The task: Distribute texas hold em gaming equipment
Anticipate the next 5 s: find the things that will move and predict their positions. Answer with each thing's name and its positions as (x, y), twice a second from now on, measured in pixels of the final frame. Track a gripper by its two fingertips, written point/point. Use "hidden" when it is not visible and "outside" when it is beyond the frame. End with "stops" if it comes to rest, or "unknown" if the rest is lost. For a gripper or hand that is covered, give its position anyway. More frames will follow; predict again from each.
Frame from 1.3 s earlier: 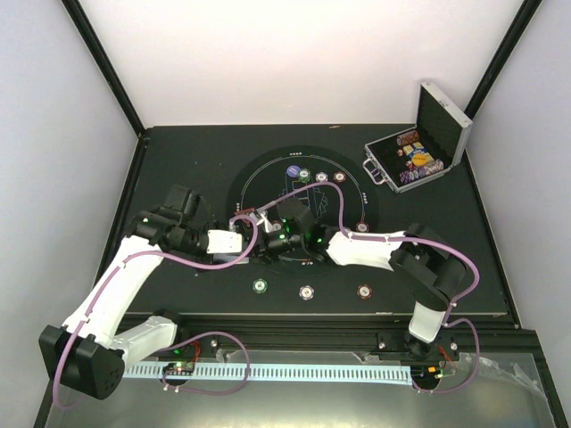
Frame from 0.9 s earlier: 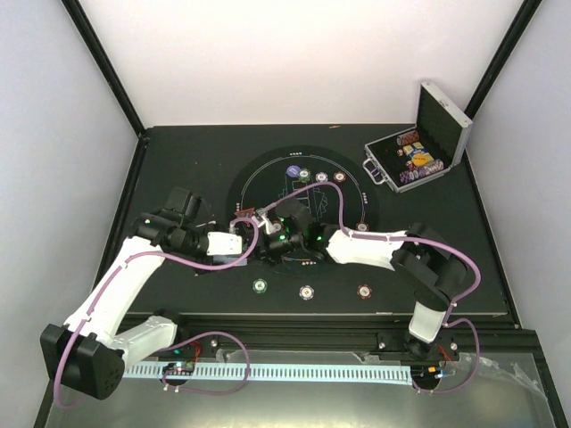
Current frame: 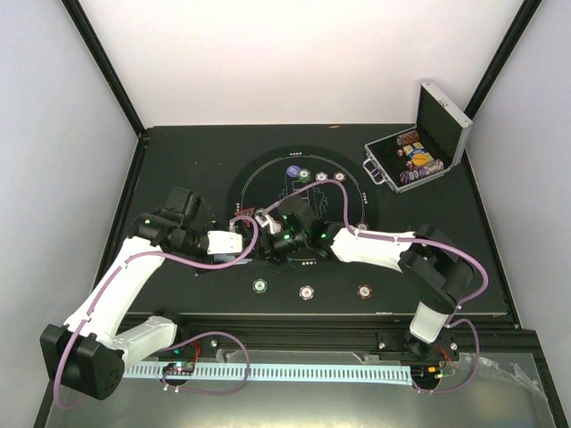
blue-backed playing card: (235, 252) (235, 252) (235, 252) (235, 251) (239, 249) (250, 240) (257, 204) (246, 188) (246, 192) stops
left gripper: (234, 250)/(230, 257) (234, 250)/(230, 257) (234, 250)/(230, 257) (234, 250)/(230, 257) (234, 248)/(230, 255) (232, 246)/(228, 253) (225, 243)/(222, 251) stops
right gripper: (244, 239)/(247, 256) (246, 238)/(248, 255) (247, 238)/(249, 255) (248, 237)/(250, 254) (252, 241)/(254, 250) (262, 237)/(263, 240) (268, 202)/(269, 206) (255, 185)/(256, 188) (261, 180)/(268, 193) (262, 209)/(268, 223) (244, 232)/(249, 248)

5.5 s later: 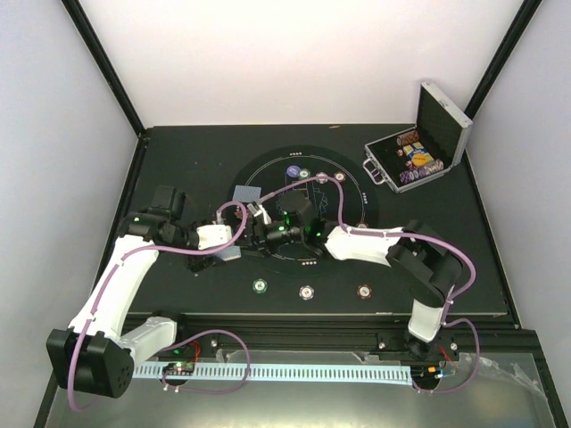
blue-backed playing card: (225, 249) (225, 250) (226, 249) (231, 248) (232, 247) (237, 244) (272, 184) (300, 158) (306, 163) stops
right gripper: (236, 234)/(239, 251) (231, 238)/(234, 251) (232, 240)/(234, 252) (238, 239)/(240, 250) (242, 239)/(244, 248) (245, 241)/(247, 245) (279, 183)/(280, 187) (305, 158)/(306, 161) (316, 150)/(322, 164) (326, 148)/(334, 165) (287, 202)/(297, 217)

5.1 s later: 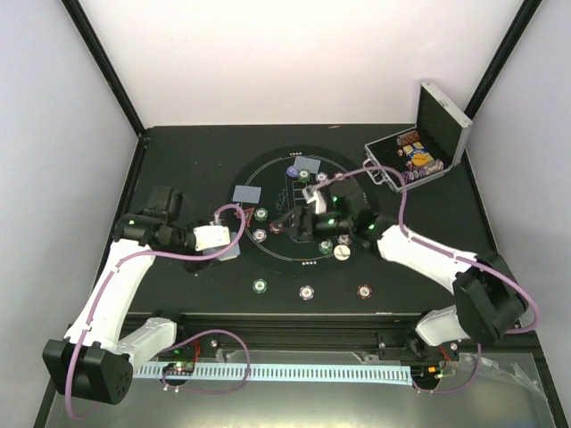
right gripper: (271, 222)/(282, 236) (243, 245)/(251, 262) (237, 236)/(240, 254) (231, 237)/(235, 255) (236, 238)/(239, 254) (239, 241)/(241, 253) (241, 245)/(242, 252) (238, 245)/(242, 256) (234, 239)/(237, 258) (228, 241)/(232, 255) (235, 238)/(238, 253)

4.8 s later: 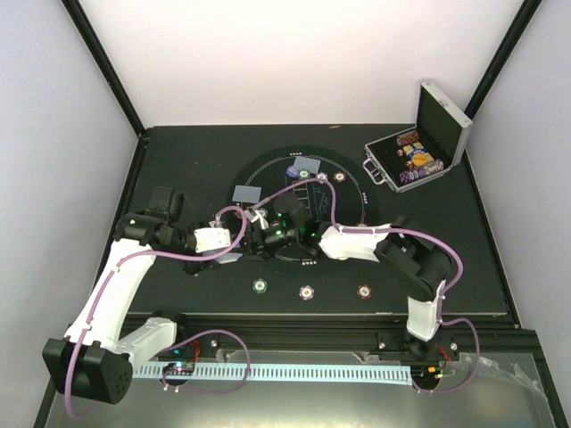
blue-backed playing card: (226, 248) (225, 248) (224, 249) (225, 249) (227, 249) (230, 249) (231, 249) (236, 244) (241, 238) (245, 238) (272, 235)
right gripper: (234, 239)/(236, 252) (238, 237)/(242, 253) (228, 243)/(232, 258) (231, 242)/(234, 255) (232, 241)/(235, 254) (233, 242)/(236, 256) (238, 241)/(240, 253) (243, 237)/(245, 245) (249, 234)/(249, 238) (252, 236)/(253, 240) (281, 231)/(282, 235)

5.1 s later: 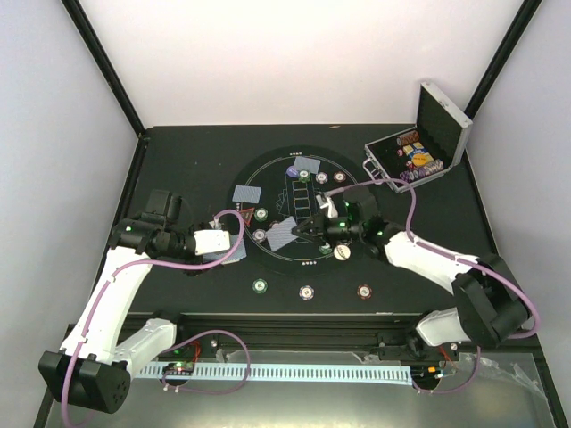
blue-backed playing card: (282, 234) (308, 253) (307, 257) (306, 261) stops
blue-backed playing card: (229, 249) (228, 249) (228, 249) (228, 249) (229, 249) (229, 249) (229, 249) (229, 249) (230, 249) (236, 248) (242, 247)
right gripper: (291, 229)/(292, 233) (315, 248)/(317, 251) (314, 250)/(318, 254) (314, 252)/(319, 257) (300, 251)/(308, 258) (266, 245)/(274, 257) (243, 240)/(250, 256) (239, 240)/(244, 256) (236, 239)/(240, 255) (242, 239)/(243, 250) (245, 238)/(246, 247)

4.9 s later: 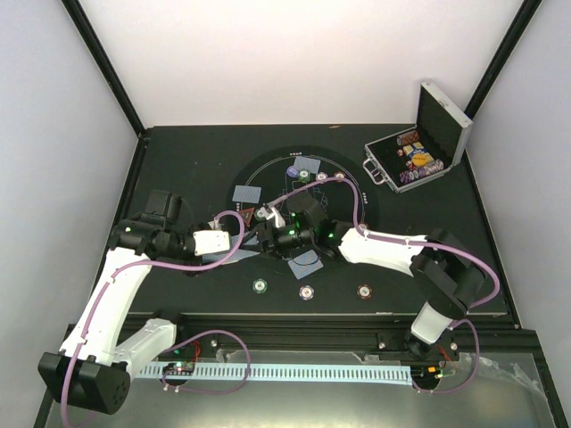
blue-backed playing card: (242, 247) (247, 246) (252, 237) (254, 196) (240, 185) (246, 194) (249, 198) stops
right gripper: (245, 238)/(246, 247) (246, 240)/(247, 243) (259, 228)/(259, 232) (260, 186)/(261, 190) (242, 178)/(244, 181) (255, 174)/(263, 187) (255, 199)/(264, 215) (244, 239)/(251, 255) (237, 240)/(243, 258) (232, 240)/(236, 258) (232, 243)/(235, 257)

